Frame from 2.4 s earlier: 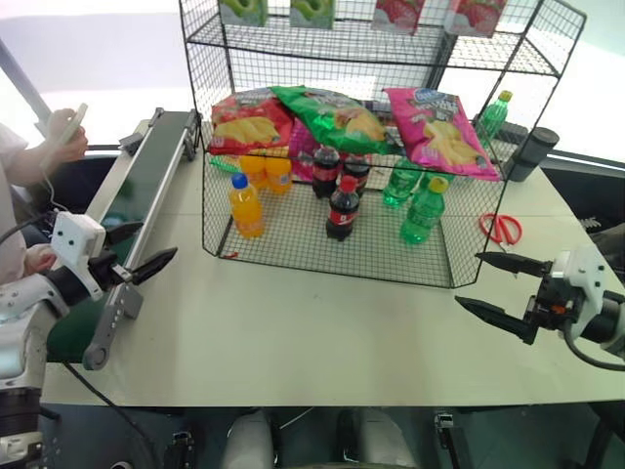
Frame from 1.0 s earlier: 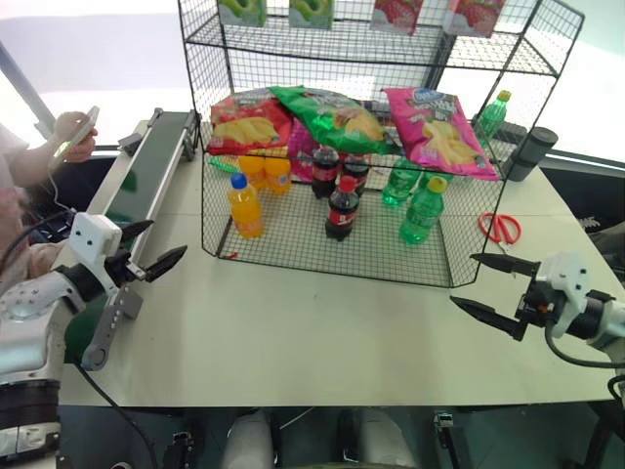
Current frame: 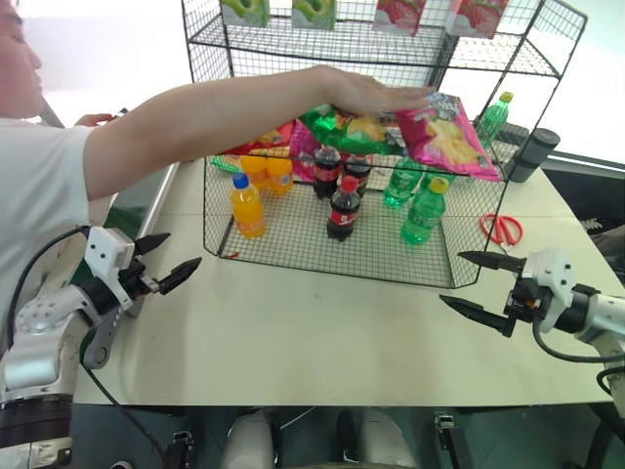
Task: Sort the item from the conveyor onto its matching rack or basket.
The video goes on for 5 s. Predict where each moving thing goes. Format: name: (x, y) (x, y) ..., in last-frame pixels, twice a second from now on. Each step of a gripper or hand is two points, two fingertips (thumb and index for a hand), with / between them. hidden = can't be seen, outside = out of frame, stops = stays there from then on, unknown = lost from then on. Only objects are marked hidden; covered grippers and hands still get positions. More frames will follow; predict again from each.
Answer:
pink chip bag: (444, 135) (315, 138) (91, 120) (123, 66) (161, 112) (150, 140) (136, 160) (125, 184) (109, 217) (91, 254) (74, 290)
white smartphone: (106, 131) hidden hidden (41, 117) (44, 109) (39, 112) (39, 109) (45, 115) (46, 119) stops
left gripper: (171, 234)/(202, 257) (183, 233)/(211, 257) (180, 236)/(209, 261) (165, 242)/(198, 267) (154, 253)/(189, 277) (130, 250)/(170, 273) (53, 264)/(108, 292) (41, 304)/(42, 330) (49, 313)/(47, 330) (55, 313)/(62, 329) (61, 313)/(78, 328)
right gripper: (457, 254)/(438, 296) (454, 250)/(434, 291) (440, 241)/(423, 283) (423, 234)/(407, 277) (413, 235)/(400, 279) (378, 227)/(367, 272) (328, 234)/(323, 280) (311, 252)/(311, 301) stops
hand on the left: (111, 117)/(119, 121) outside outside (51, 106)/(64, 107) (55, 95)/(65, 107) (47, 95)/(60, 112) (43, 93)/(59, 109) (49, 97)/(64, 115) (51, 101)/(65, 120) stops
hand on the right: (426, 105)/(436, 90) (308, 89)/(345, 86) (65, 54)/(88, 62) (95, 47)/(105, 36) (175, 124)/(182, 107) (177, 144)/(182, 125) (72, 232)/(82, 218) (47, 254)/(59, 240) (43, 260)/(54, 247) (39, 267)/(50, 254) (35, 274)/(46, 261)

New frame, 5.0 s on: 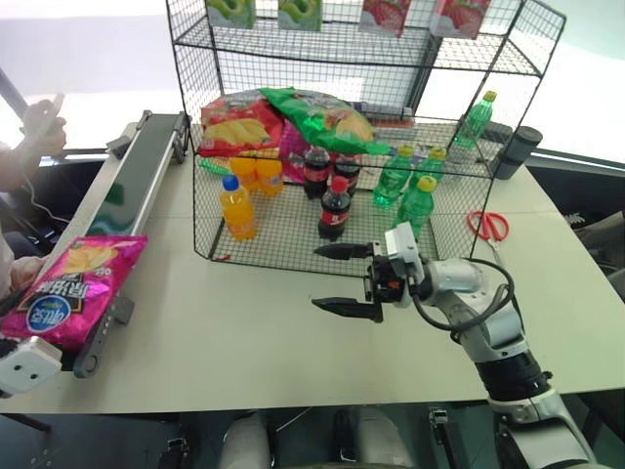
pink chip bag: (74, 290) (65, 281) (71, 243) (123, 244) (206, 267) (256, 261) (277, 250) (302, 253) (373, 225) (446, 151) (453, 133)
left gripper: (61, 313)/(78, 328) (54, 294)/(72, 306) (59, 244)/(68, 254) (109, 230)/(109, 239) (187, 244)/(184, 252) (231, 233)/(228, 241) (246, 220)/(243, 228) (235, 228)/(242, 243) (217, 212)/(232, 239) (241, 214)/(258, 247) (254, 210)/(278, 246)
right gripper: (313, 251)/(311, 301) (315, 250)/(312, 300) (316, 249)/(312, 299) (318, 254)/(316, 301) (322, 270)/(325, 309) (326, 274)/(326, 308) (324, 281)/(321, 303) (335, 287)/(332, 294) (393, 252)/(390, 257) (481, 166)/(485, 162) (486, 156)/(499, 138)

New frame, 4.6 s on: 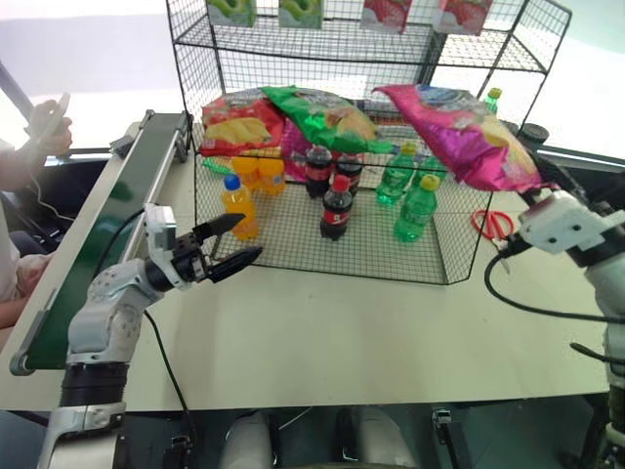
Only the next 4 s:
pink chip bag: (461, 137) (451, 132) (438, 114) (433, 124) (426, 117) (431, 108) (428, 110) (423, 121) (425, 128)
left gripper: (245, 215)/(263, 248) (257, 209)/(281, 246) (265, 201)/(295, 236) (272, 199)/(304, 235) (272, 198)/(305, 232) (277, 201)/(311, 235) (279, 201)/(311, 236) (279, 202)/(311, 237) (276, 204)/(308, 240)
right gripper: (498, 149)/(504, 143) (483, 158)/(497, 137) (473, 140)/(485, 121) (457, 149)/(499, 107) (442, 156)/(484, 101) (432, 142)/(451, 119) (434, 143)/(449, 119) (431, 165)/(462, 113) (424, 185)/(461, 137)

